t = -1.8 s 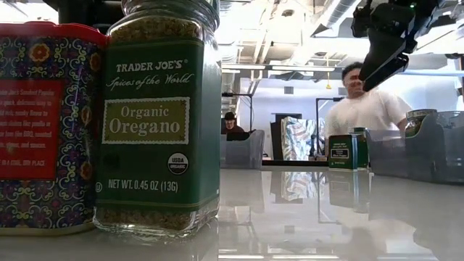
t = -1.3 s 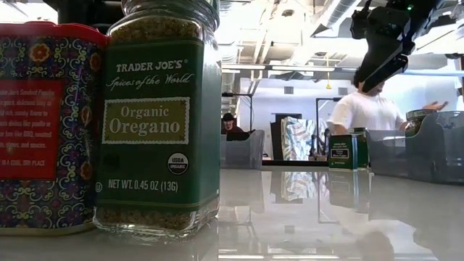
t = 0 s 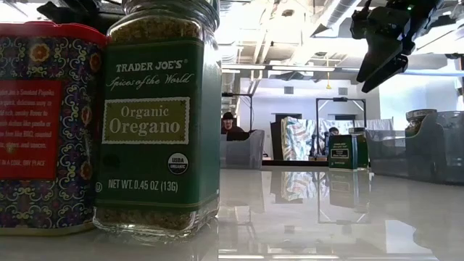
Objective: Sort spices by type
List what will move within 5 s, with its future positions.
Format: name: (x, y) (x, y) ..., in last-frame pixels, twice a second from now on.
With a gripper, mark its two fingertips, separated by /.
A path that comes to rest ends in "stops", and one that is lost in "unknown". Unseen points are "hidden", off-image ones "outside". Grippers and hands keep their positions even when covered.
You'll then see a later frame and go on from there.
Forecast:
robot's left gripper: (74, 129)/(67, 130) (77, 124)/(68, 124) (75, 124)/(69, 124) (72, 112)/(67, 111) (117, 63)/(118, 58) (164, 59)/(167, 55) (205, 90)/(205, 88) (208, 122)/(206, 122) (208, 126)/(206, 126) (209, 129)/(207, 130) (209, 129)/(208, 130)
robot's right gripper: (357, 82)/(362, 92) (357, 82)/(362, 92) (357, 82)/(362, 92) (357, 82)/(363, 92) (359, 83)/(364, 92) (369, 81)/(366, 90) stops

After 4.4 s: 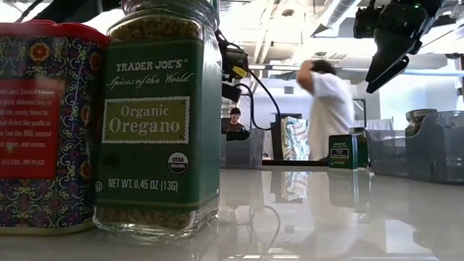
robot's left gripper: (209, 129)/(208, 130) (209, 129)/(208, 130) (209, 129)/(208, 130) (208, 128)/(206, 130) (209, 103)/(209, 102) (200, 53)/(204, 47) (187, 34)/(194, 22) (187, 40)/(198, 26) (180, 46)/(189, 34) (146, 71)/(145, 58) (113, 67)/(102, 44)
robot's right gripper: (366, 82)/(367, 93) (366, 82)/(367, 93) (366, 82)/(367, 93) (366, 82)/(367, 93) (366, 82)/(367, 93) (366, 82)/(367, 93) (366, 82)/(367, 92) (363, 80)/(364, 91) (356, 60)/(363, 76) (334, 34)/(347, 47) (364, 10)/(398, 21)

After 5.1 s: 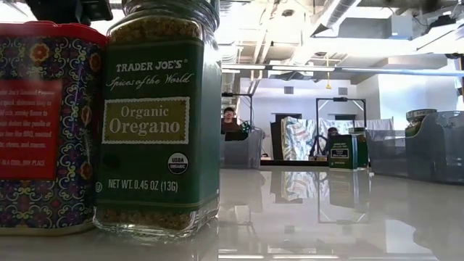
robot's left gripper: (109, 69)/(97, 45) (106, 77)/(94, 55) stops
robot's right gripper: (390, 7)/(431, 15) outside outside outside outside outside outside outside outside outside outside

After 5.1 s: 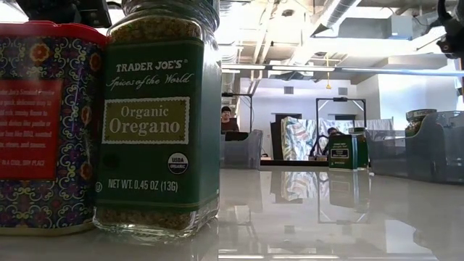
red patterned smoked paprika tin: hidden hidden (451, 94) (347, 86) (293, 107) (274, 139) (278, 143) (280, 146) stops
robot's left gripper: (106, 77)/(94, 55) (106, 77)/(95, 55) (106, 77)/(95, 55) (106, 77)/(97, 54) (107, 78)/(106, 56) (107, 79)/(106, 56) (106, 79)/(106, 56) (106, 79)/(106, 56) (106, 79)/(106, 55) (108, 79)/(109, 57) (111, 76)/(111, 50)
robot's right gripper: outside outside outside (330, 66)/(355, 77) (285, 72)/(302, 80) (274, 123)/(287, 125) (274, 125)/(290, 126) (271, 119)/(293, 120) (268, 36)/(300, 46) outside/(325, 21) outside/(362, 5)

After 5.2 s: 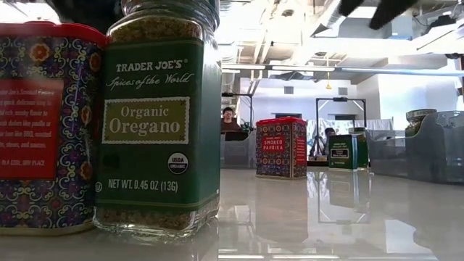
red patterned smoked paprika tin: (281, 148) (281, 148) (281, 148) (281, 148) (281, 148) (281, 148) (278, 142) (242, 117) (163, 78) (84, 38) hidden
robot's left gripper: (140, 69)/(138, 41) (215, 66)/(211, 49) (284, 79)/(274, 75) (294, 110)/(271, 113) (296, 125)/(272, 131) (295, 123)/(275, 129) (289, 126)/(276, 130) (260, 76)/(255, 73) (175, 5)/outside (97, 10)/outside (45, 28)/(8, 5)
robot's right gripper: (343, 13)/(372, 25) (405, 38)/(420, 55) (426, 50)/(433, 70) (431, 47)/(440, 71) (417, 50)/(430, 73) (417, 50)/(430, 73) (417, 49)/(430, 73) (417, 49)/(429, 73) (415, 49)/(428, 73) (416, 49)/(427, 72) (405, 53)/(419, 75)

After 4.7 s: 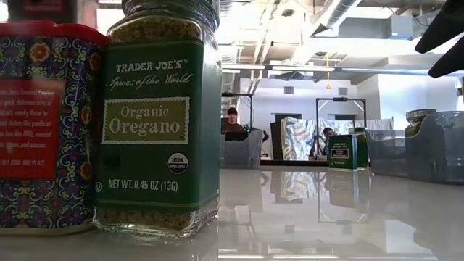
robot's left gripper: (72, 8)/outside (32, 50)/outside (26, 92)/outside (30, 94)/outside (30, 94)/outside (26, 94)/outside (23, 61)/outside outside (25, 89)/outside (34, 95)/outside (23, 96)/outside
robot's right gripper: (414, 50)/(426, 73) (402, 54)/(417, 76) (402, 52)/(417, 75) (402, 53)/(417, 75) (403, 53)/(417, 75) (403, 53)/(416, 75) (403, 52)/(417, 75) (404, 52)/(417, 75) (406, 53)/(420, 76) (410, 54)/(422, 77) (410, 54)/(422, 77)

